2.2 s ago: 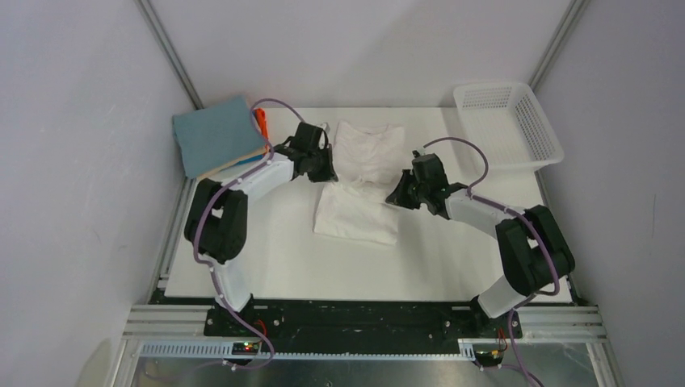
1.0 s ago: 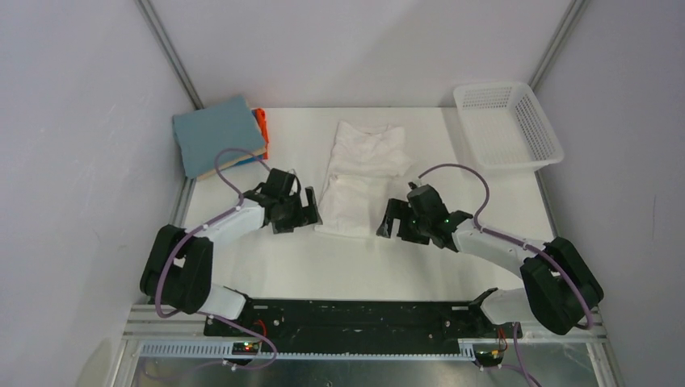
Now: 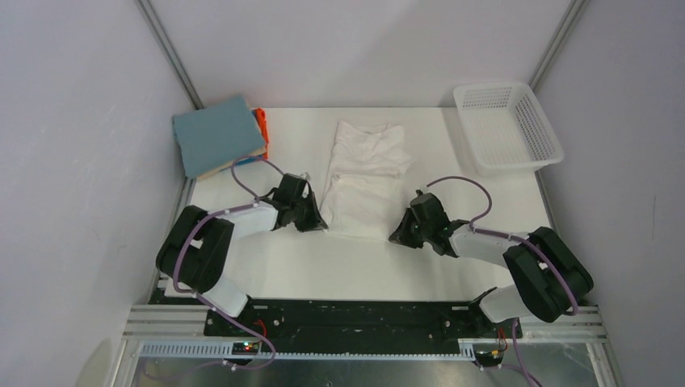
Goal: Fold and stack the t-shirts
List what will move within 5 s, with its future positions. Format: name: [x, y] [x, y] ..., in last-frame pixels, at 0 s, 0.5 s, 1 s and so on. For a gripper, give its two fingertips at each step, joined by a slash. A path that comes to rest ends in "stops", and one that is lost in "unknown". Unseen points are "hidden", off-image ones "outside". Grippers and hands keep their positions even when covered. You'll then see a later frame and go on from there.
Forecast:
white t-shirt: [363, 181] [361, 210] [361, 226] [361, 219] [363, 211] [365, 204] stops
robot's left gripper: [326, 227]/[326, 227] [315, 258]/[315, 258] [309, 244]/[309, 244] [314, 203]/[314, 203] [323, 174]/[323, 174] [331, 167]/[331, 167] [317, 159]/[341, 150] [340, 172]/[363, 165] [337, 172]/[357, 161] [315, 171]/[338, 159] [336, 218]/[360, 210]
robot's right gripper: [391, 238]/[392, 238] [390, 268]/[390, 268] [395, 282]/[395, 282] [406, 234]/[406, 234] [409, 203]/[409, 203] [406, 187]/[407, 187] [396, 168]/[416, 180] [376, 175]/[390, 186] [384, 169]/[396, 184] [395, 157]/[416, 169] [368, 212]/[387, 223]

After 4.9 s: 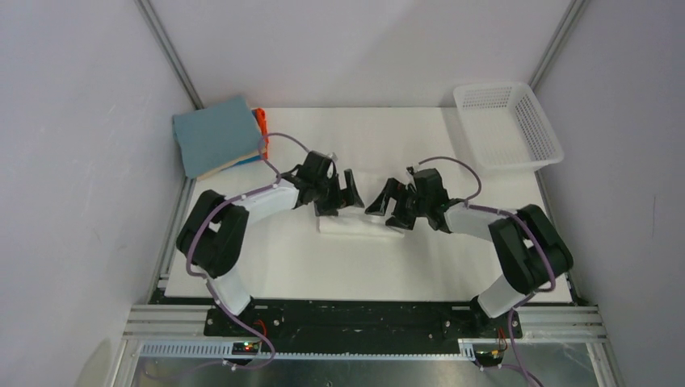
white t-shirt: [363, 203] [363, 203] [363, 203] [367, 203] [376, 201] [349, 197] [314, 169] [285, 137] [260, 111] [240, 100] [233, 112]
robot's left gripper: [338, 213]/[362, 205] [327, 219]/[351, 212] [306, 208]/[331, 197] [339, 206]/[351, 203] [349, 202]/[349, 202] [326, 193]/[326, 193] [293, 154]/[293, 154] [267, 116]/[267, 116] [248, 95]/[248, 95] [224, 73]/[224, 73] [214, 79]/[214, 79]
robot's right gripper: [367, 211]/[386, 221] [387, 212]/[403, 224] [431, 201]/[449, 213] [430, 212]/[448, 225] [432, 214]/[451, 227] [422, 220]/[445, 231] [425, 219]/[448, 230] [428, 220]/[452, 232] stops

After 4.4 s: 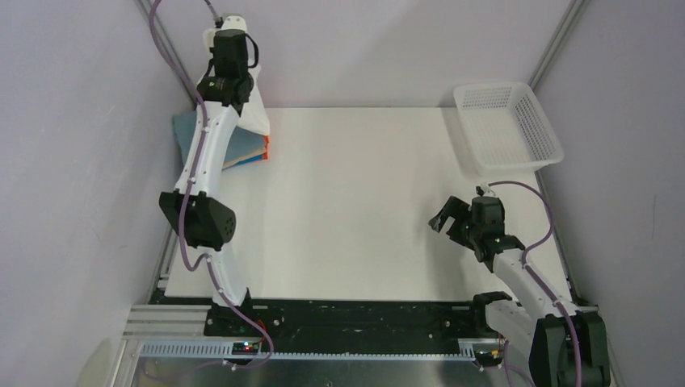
white t-shirt: [241, 98] [234, 110] [229, 123] [229, 126] [233, 122] [236, 114] [239, 122] [236, 129] [227, 133] stops
robot's left gripper: [225, 73]/[225, 73] [215, 77]/[215, 77] [209, 109]/[209, 109] [209, 111]/[209, 111] [225, 97]/[225, 97] [229, 83]/[229, 83] [231, 106]/[231, 106] [208, 132]/[208, 132] [195, 141]/[195, 141] [174, 153]/[197, 138] [194, 153]/[220, 134]

